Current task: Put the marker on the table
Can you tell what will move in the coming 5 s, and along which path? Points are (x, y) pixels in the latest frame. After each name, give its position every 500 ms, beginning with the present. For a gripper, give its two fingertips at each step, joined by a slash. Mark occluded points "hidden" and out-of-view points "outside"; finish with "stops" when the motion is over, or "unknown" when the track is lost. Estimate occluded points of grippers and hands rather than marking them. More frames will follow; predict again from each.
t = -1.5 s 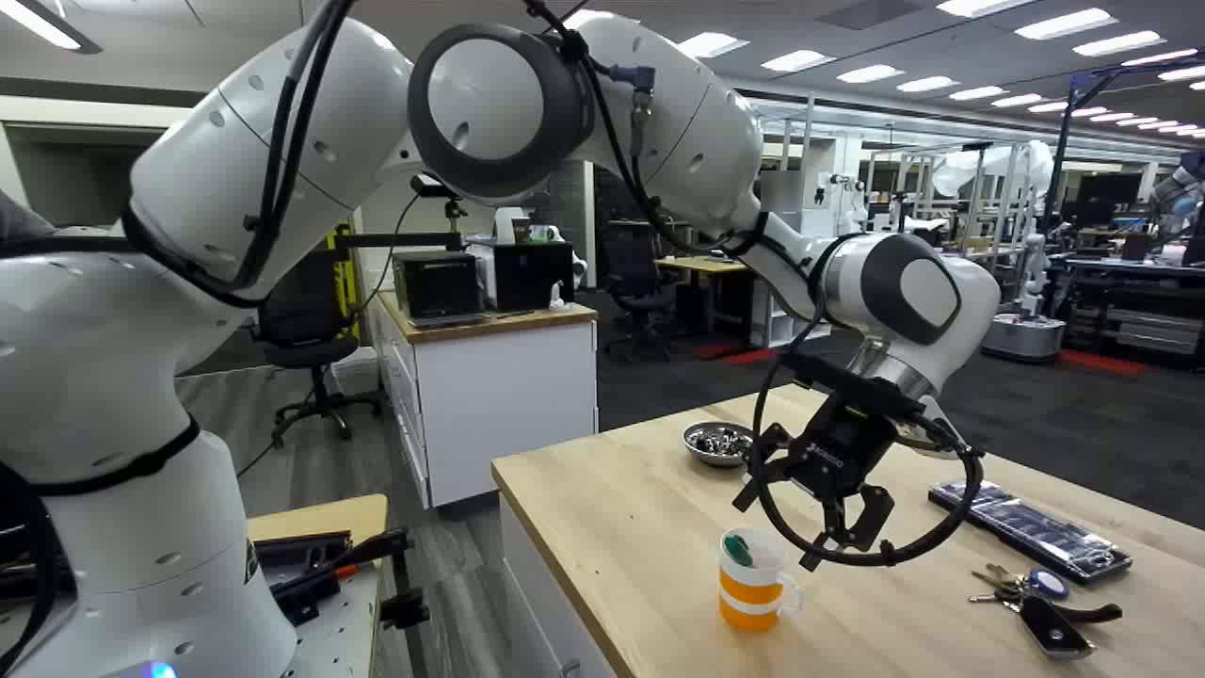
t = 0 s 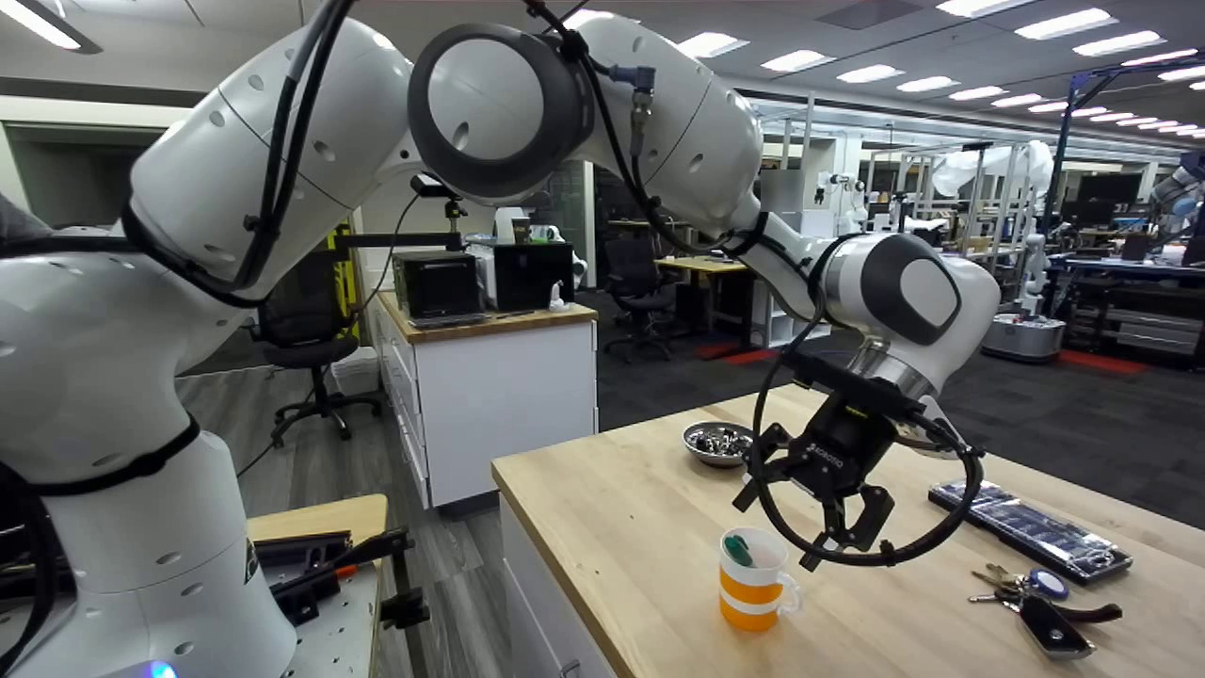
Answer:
green-capped marker: (753, 571) (753, 571) (753, 571) (753, 571) (753, 571) (753, 571) (754, 570) (755, 569) (764, 558) (780, 531) (789, 487)
gripper: (803, 568)/(741, 514) (803, 568)/(741, 514) (801, 569)/(739, 515) (787, 580)/(728, 524) (778, 582)/(721, 525) (762, 586)/(707, 526) (738, 582)/(705, 544) (734, 569)/(721, 554) (740, 566)/(726, 551) (764, 537)/(748, 524) (781, 492)/(763, 481)

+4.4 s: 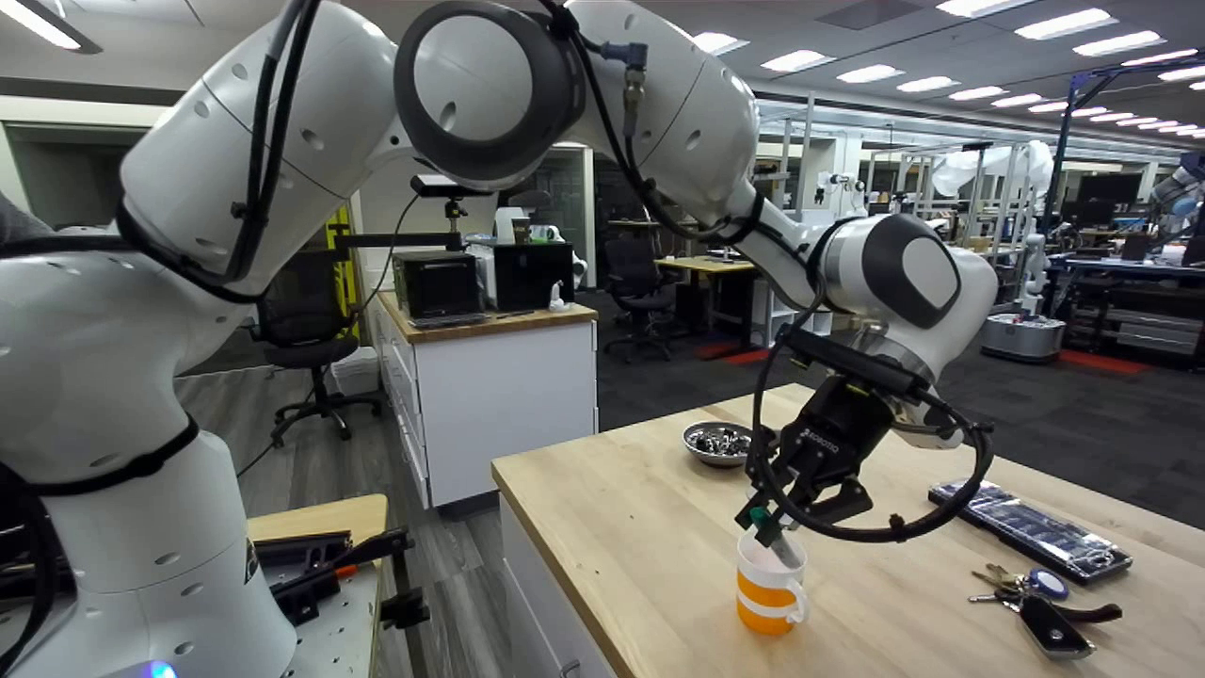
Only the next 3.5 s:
green-capped marker: (778, 541) (790, 495) (783, 458) (777, 485) (770, 512) (764, 537) stops
gripper: (759, 545)/(743, 532) (778, 500)/(761, 489) (772, 463)/(756, 453) (766, 479)/(752, 470) (751, 505)/(739, 496) (759, 526)/(746, 517) (755, 539)/(731, 522) unknown

